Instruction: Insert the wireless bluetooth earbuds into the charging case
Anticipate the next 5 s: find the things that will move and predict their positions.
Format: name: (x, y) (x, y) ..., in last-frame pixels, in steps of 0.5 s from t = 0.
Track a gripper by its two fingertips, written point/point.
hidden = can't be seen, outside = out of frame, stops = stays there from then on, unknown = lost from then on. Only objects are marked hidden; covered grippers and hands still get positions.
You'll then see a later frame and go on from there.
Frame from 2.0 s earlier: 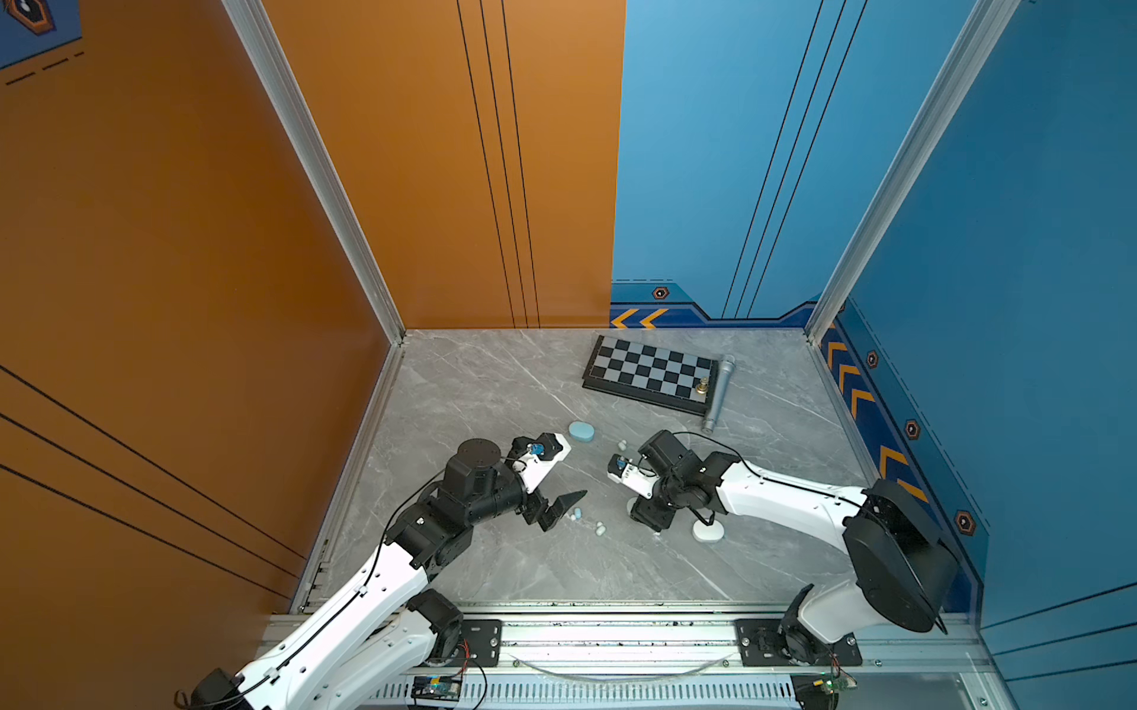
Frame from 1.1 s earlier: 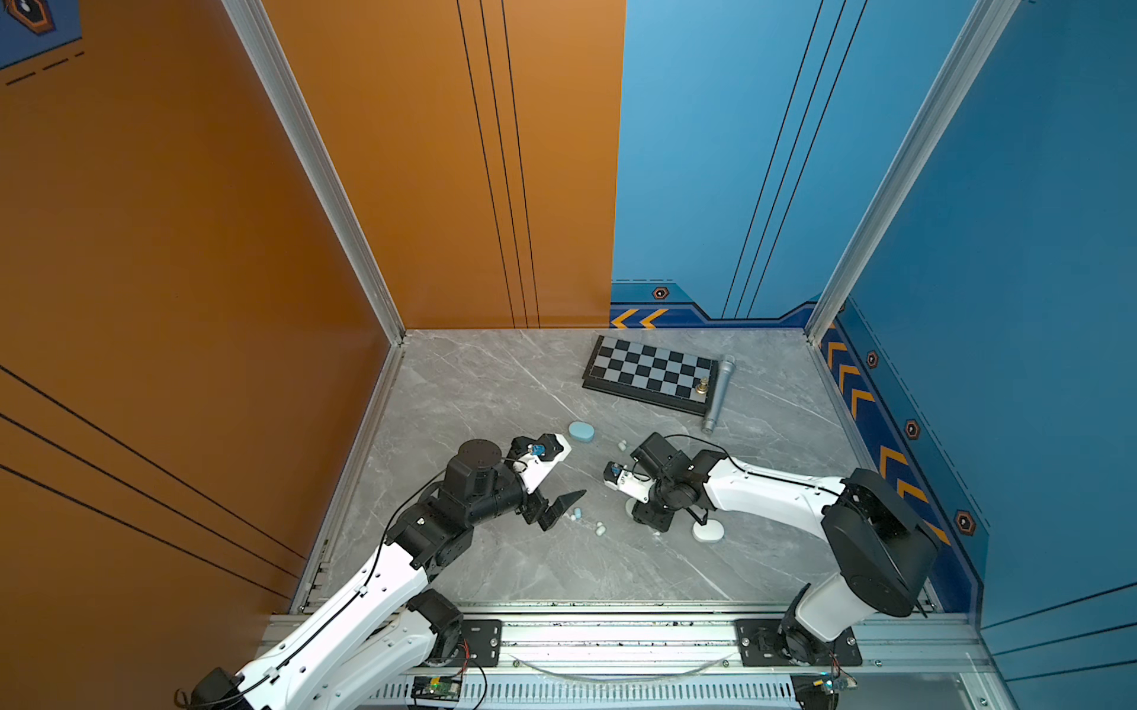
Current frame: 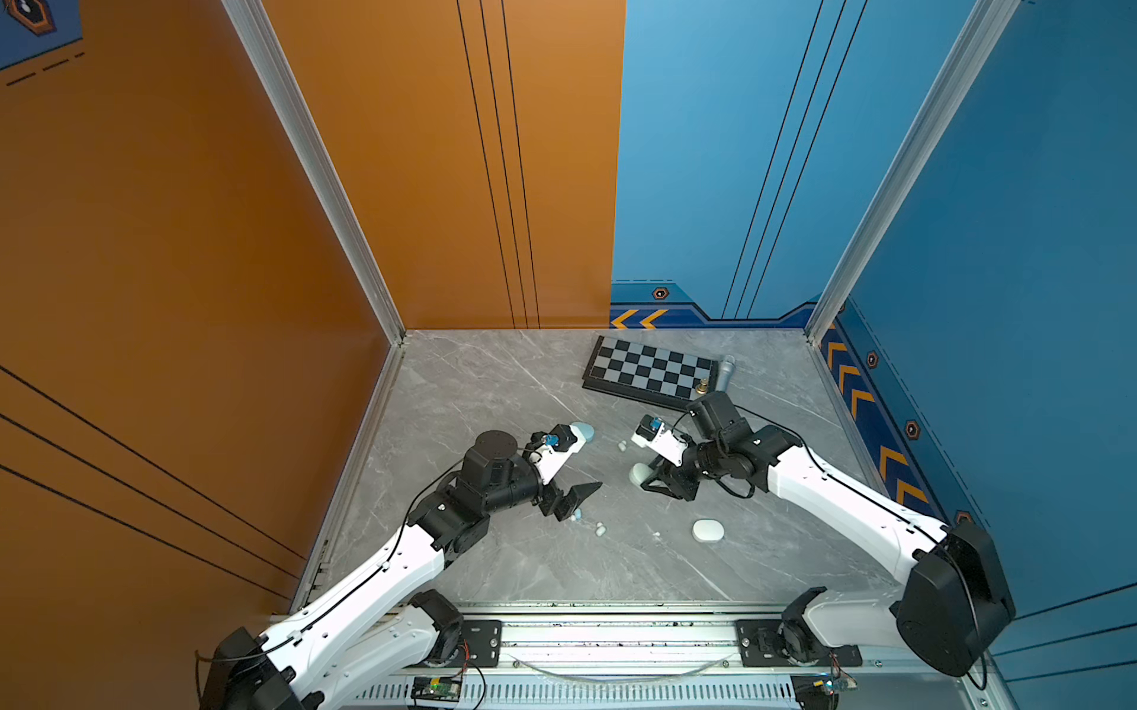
mint green charging case: (641, 474) (632, 473) (628, 474) (629, 477) (630, 480) (628, 483) (622, 485) (616, 488) (615, 488) (616, 486) (618, 477)
robot's left gripper: (575, 445)/(600, 484) (603, 461)/(616, 494) (621, 470)/(629, 497) (622, 476)/(628, 493) (623, 464)/(629, 481) (610, 484)/(612, 509) (610, 486)/(611, 513) (612, 483)/(613, 511) (616, 483)/(617, 505) (617, 482)/(619, 505) (617, 474)/(620, 495)
robot's right gripper: (643, 485)/(649, 471) (636, 475)/(639, 462) (633, 486)/(634, 471) (635, 490)/(635, 475) (634, 488)/(636, 474) (637, 488)/(636, 469) (626, 501)/(622, 480) (623, 500)/(620, 479) (622, 500)/(619, 479) (622, 498)/(621, 478) (621, 491)/(623, 464)

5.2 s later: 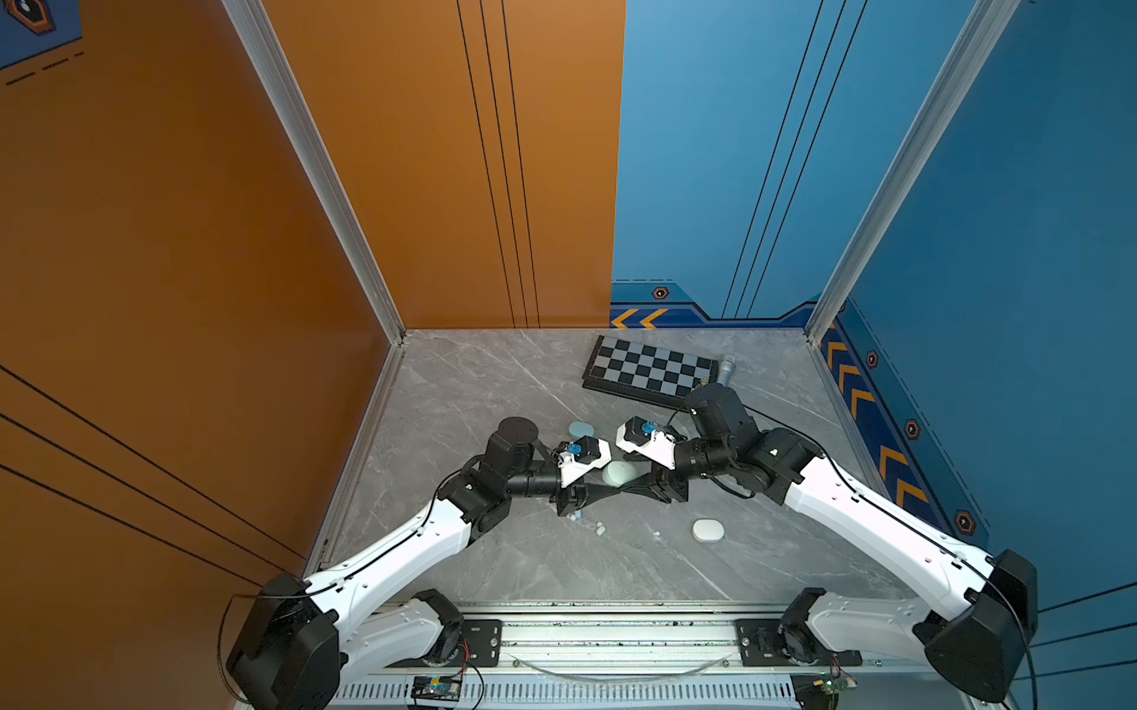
mint green charging case: (618, 472) (619, 468) (621, 469) (624, 471) (624, 469) (627, 466) (632, 454) (627, 456) (621, 461) (606, 451) (582, 434)
robot's left gripper: (617, 469)/(621, 491) (617, 464)/(622, 486) (619, 468)/(623, 490) (621, 471)/(624, 492) (621, 469)/(624, 491) (623, 465)/(627, 486) (606, 443)/(617, 478) (606, 423)/(617, 455) (620, 439)/(623, 448) (615, 437)/(617, 441) (573, 415)/(575, 417)
robot's right gripper: (622, 486)/(626, 459) (623, 480)/(628, 454) (625, 465)/(632, 438) (629, 457)/(634, 438) (632, 456)/(635, 446) (635, 453)/(636, 450) (643, 441)/(644, 437) (635, 442)/(636, 438) (629, 448)/(630, 445) (628, 449)/(633, 438) (654, 418)/(667, 410)

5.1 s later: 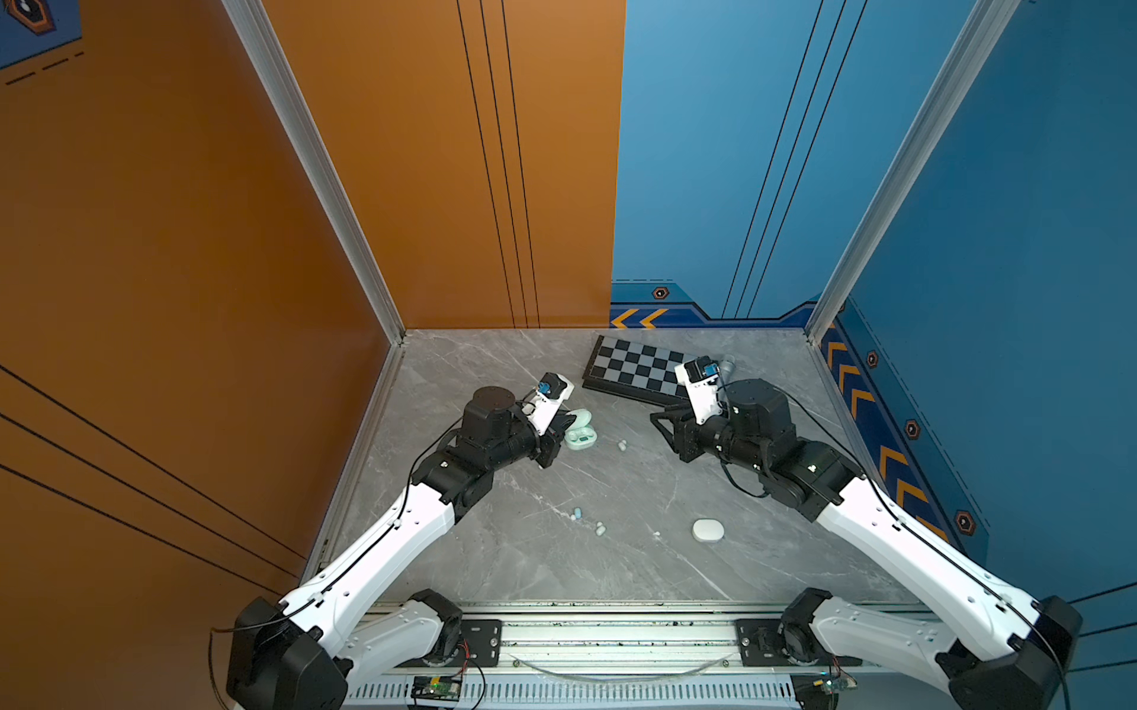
mint green charging case: (579, 431) (554, 446) (533, 454) (531, 456) (531, 457) (534, 457) (541, 453) (562, 442) (583, 429) (603, 416) (608, 413)
robot's left gripper: (570, 414)/(573, 417) (544, 430)/(548, 432) (520, 440)/(524, 442) (518, 442)/(522, 444) (519, 445)/(522, 447) (518, 443)/(522, 445) (529, 439)/(533, 441) (555, 432)/(558, 434) (583, 413)/(587, 415) (597, 398)/(600, 401) (601, 396)/(604, 399)
robot's right gripper: (651, 417)/(664, 411) (630, 527)/(634, 505) (612, 543)/(603, 522) (606, 547)/(596, 529) (603, 542)/(595, 528) (600, 535)/(598, 530) (596, 483)/(597, 478) (620, 424)/(623, 424) (622, 394)/(624, 394) (610, 398)/(612, 399) (601, 406)/(603, 407)

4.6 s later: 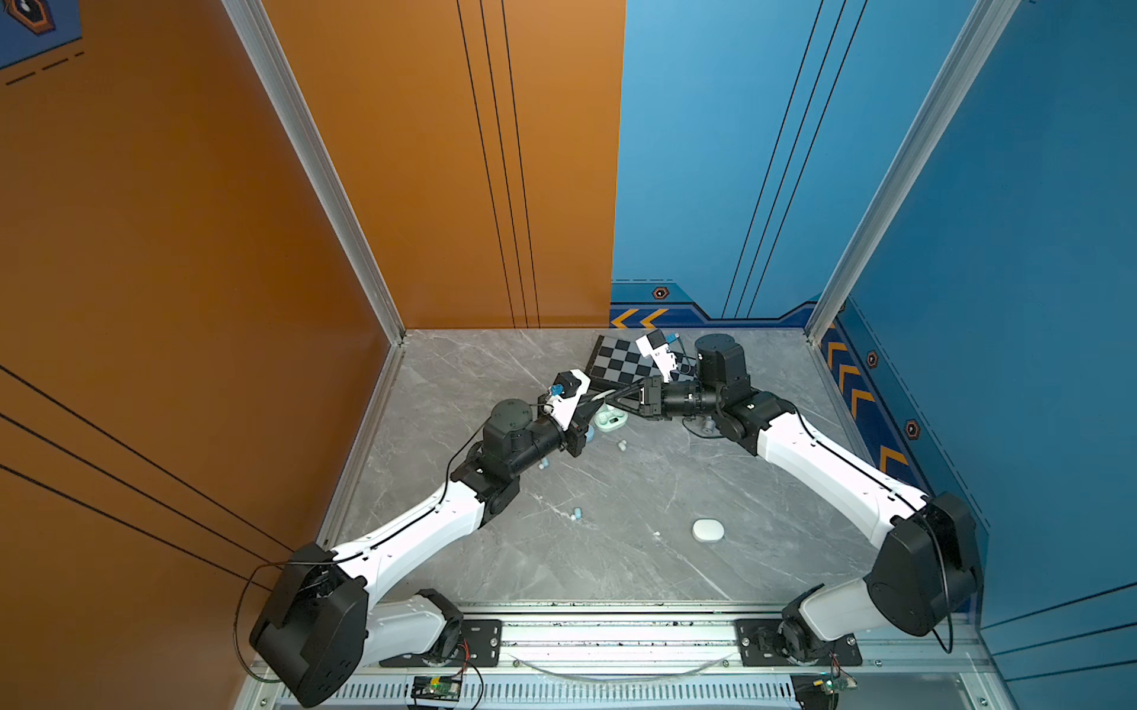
mint green charging case: (608, 414) (608, 412) (608, 412) (608, 412) (595, 413) (587, 424) (590, 428) (595, 428) (596, 428) (594, 438) (597, 444)
robot's left gripper: (600, 397)/(603, 400) (601, 396)/(604, 398) (600, 395)/(604, 398) (600, 395)/(603, 398) (584, 394)/(588, 396) (576, 413)/(580, 415) (585, 411)/(588, 413) (589, 416)/(592, 419) (588, 416)/(591, 418) (586, 430)/(589, 432) (589, 431)/(592, 433)
robot's right gripper: (607, 400)/(609, 400) (601, 407)/(603, 408) (600, 410)/(603, 411) (608, 400)/(613, 401) (617, 396)/(623, 396) (635, 408)/(643, 407) (642, 421)/(651, 419) (645, 426)/(655, 424) (662, 425)/(672, 426) (687, 481)/(703, 482) (680, 505)/(699, 505)

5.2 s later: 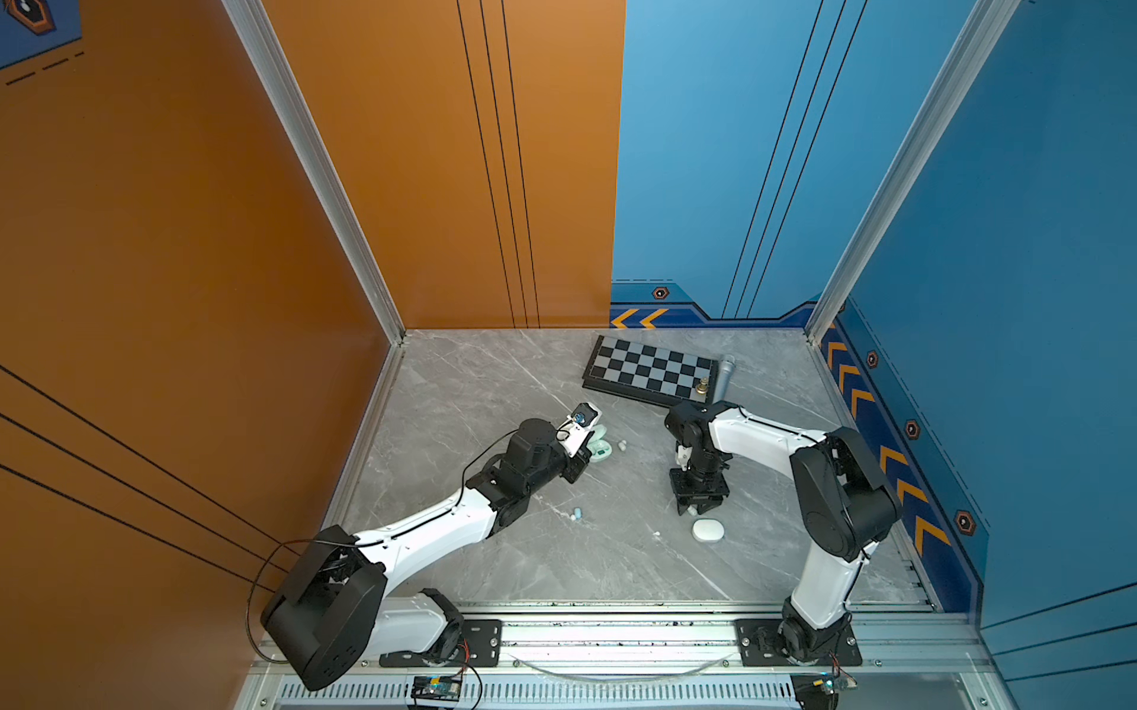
mint green earbud: (691, 508) (693, 513) (668, 495) (666, 492) (664, 488) (663, 486) hidden hidden hidden hidden hidden
robot's right gripper: (681, 514)/(698, 513) (688, 517)/(698, 516) (668, 497)/(674, 495) (655, 494)/(671, 483) (669, 479)/(685, 470) (659, 478)/(670, 470) (652, 489)/(658, 475) (655, 491)/(661, 479) (660, 491)/(665, 482) stops

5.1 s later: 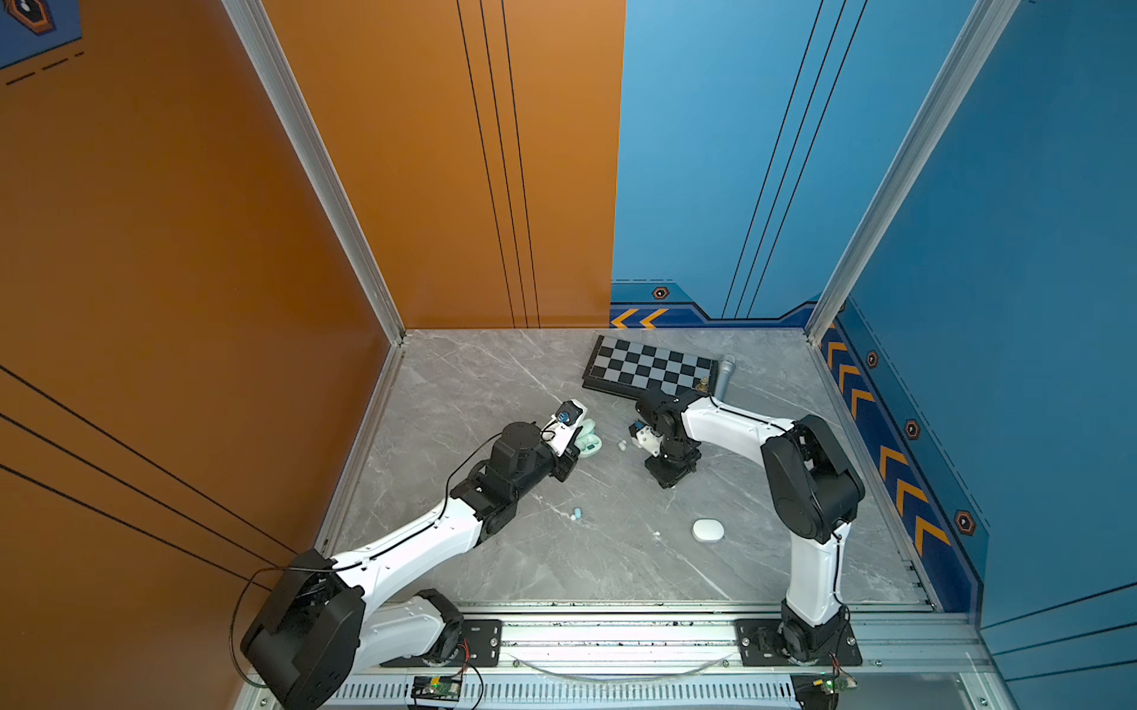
mint green charging case: (588, 438) (588, 438) (588, 438) (588, 440) (599, 442) (616, 435) stops
mint green earbud: hidden (674, 486) (675, 485) (673, 485) (656, 453) hidden hidden hidden hidden hidden hidden
robot's left gripper: (577, 425)/(580, 428) (577, 425)/(580, 428) (577, 425)/(580, 428) (578, 427)/(581, 430) (591, 429)/(594, 432) (612, 417)/(615, 420) (614, 419)/(617, 422) (613, 414)/(616, 416) stops
robot's right gripper: (663, 486)/(673, 478) (668, 479)/(678, 472) (669, 481)/(678, 475) (670, 480)/(674, 478) (654, 448)/(658, 447) (626, 429)/(630, 428) (621, 429)/(625, 428) stops

